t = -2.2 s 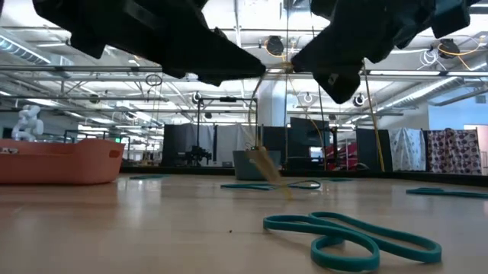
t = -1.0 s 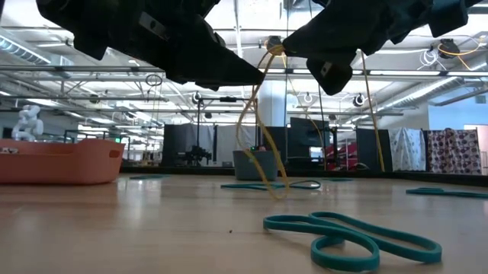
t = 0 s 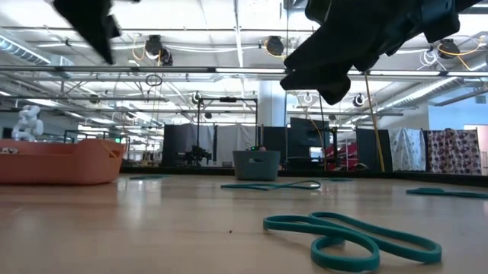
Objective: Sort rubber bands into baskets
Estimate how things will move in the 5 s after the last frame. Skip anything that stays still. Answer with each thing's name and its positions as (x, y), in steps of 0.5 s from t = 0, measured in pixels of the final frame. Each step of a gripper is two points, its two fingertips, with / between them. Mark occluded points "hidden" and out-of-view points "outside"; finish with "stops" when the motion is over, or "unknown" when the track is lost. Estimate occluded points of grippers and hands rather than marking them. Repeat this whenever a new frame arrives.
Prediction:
yellow rubber band: (111, 114) (85, 124) (67, 123) (65, 127) (59, 132) hidden hidden hidden hidden hidden hidden
teal rubber band: (270, 186) (270, 186) (270, 186) (270, 186) (270, 186) (270, 186) (280, 174) (297, 154) (314, 134) hidden hidden
robot's left gripper: (112, 64)/(112, 64) (66, 90)/(66, 90) (68, 90)/(68, 90) (68, 93)/(68, 93) (68, 105)/(62, 108) (140, 98)/(136, 97) (224, 13)/(221, 6) (198, 56)/(194, 51) (193, 82)/(189, 79) (193, 84)/(189, 80) (191, 88)/(188, 84)
robot's right gripper: (286, 68)/(281, 86) (288, 71)/(284, 89) (288, 72)/(284, 89) (289, 72)/(284, 89) (291, 76)/(285, 91) (311, 115)/(303, 122) (310, 156)/(314, 156) (301, 195)/(305, 195) (314, 155)/(314, 156) outside outside

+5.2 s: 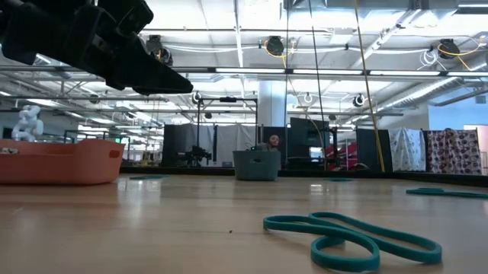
teal rubber band: (447, 193) (447, 193) (447, 193) (447, 193) (447, 193) (447, 192) (447, 191) (441, 167) (429, 118) hidden hidden
robot's right gripper: outside outside outside outside (426, 116)/(424, 124) (428, 177)/(429, 177) (439, 202)/(439, 202) (454, 197)/(454, 197) (411, 47)/(411, 47) outside outside

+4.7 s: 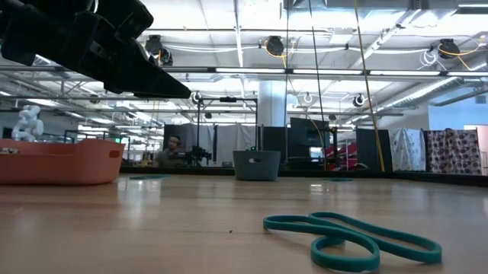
teal rubber band: (337, 180) (337, 180) (337, 180) (337, 180) (337, 180) (337, 180) (337, 180) (337, 180) (338, 177) (368, 145) (441, 71)
robot's left gripper: (189, 93)/(186, 91) (189, 93)/(186, 90) (189, 93)/(186, 90) (189, 93)/(186, 90) (189, 93)/(186, 90) (189, 93)/(186, 90) (189, 93)/(186, 90) (188, 98)/(184, 95) (181, 102)/(182, 103) (148, 86)/(149, 85) (147, 95)/(147, 94)
robot's right gripper: outside outside outside outside outside (409, 117)/(410, 119) (340, 132)/(347, 132) (332, 176)/(340, 175) (341, 185)/(343, 184) (353, 155)/(353, 155) (407, 75)/(407, 75)

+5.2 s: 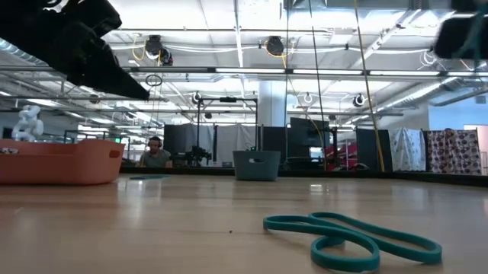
teal rubber band: (150, 177) (150, 177) (150, 177) (150, 177) (150, 177) (150, 177) (151, 177) (151, 177) (152, 177) (158, 175) (192, 153)
robot's left gripper: (149, 96)/(148, 95) (150, 97)/(149, 97) (150, 97)/(149, 96) (150, 97)/(149, 96) (150, 97)/(149, 96) (151, 121)/(156, 121) (152, 162)/(158, 161) (160, 175)/(165, 174) (158, 180)/(163, 180) (161, 181)/(162, 181) (205, 147)/(205, 147)
robot's right gripper: outside outside outside outside (414, 98)/(410, 107) (270, 70)/(273, 76) (273, 83)/(276, 88) (280, 91)/(282, 96) (282, 94)/(285, 98) (284, 96)/(286, 100) (284, 89)/(285, 93)

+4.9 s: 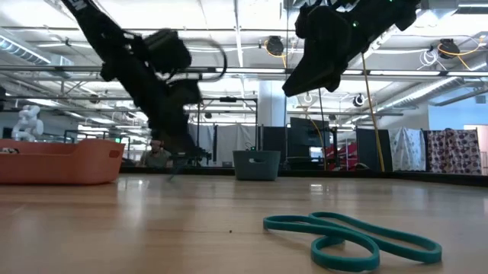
teal rubber band: (184, 164) (226, 113) (220, 101) (219, 109) (251, 125) hidden hidden hidden hidden hidden hidden
robot's left gripper: (194, 156)/(195, 156) (231, 92)/(231, 92) (231, 79)/(231, 78) (233, 88)/(233, 87) (214, 119)/(211, 112) (184, 148)/(181, 145) (174, 115)/(171, 109) (167, 116)/(164, 111) (168, 117)/(166, 114) stops
robot's right gripper: (284, 91)/(286, 96) (261, 78)/(260, 83) (238, 96)/(237, 98) (239, 97)/(239, 97) (253, 107)/(253, 107) (363, 28)/(363, 28) outside outside outside outside outside

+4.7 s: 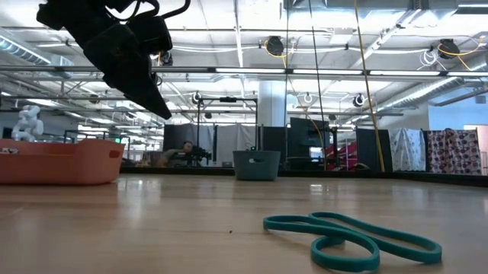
teal rubber band: hidden hidden hidden hidden hidden hidden hidden hidden (69, 63) (75, 79) (84, 93)
robot's left gripper: (169, 117)/(167, 114) (169, 117)/(167, 114) (152, 100)/(148, 91) outside outside outside outside outside outside outside outside
robot's right gripper: outside outside outside outside outside outside/(396, 6) outside/(395, 8) outside outside outside outside/(159, 1)

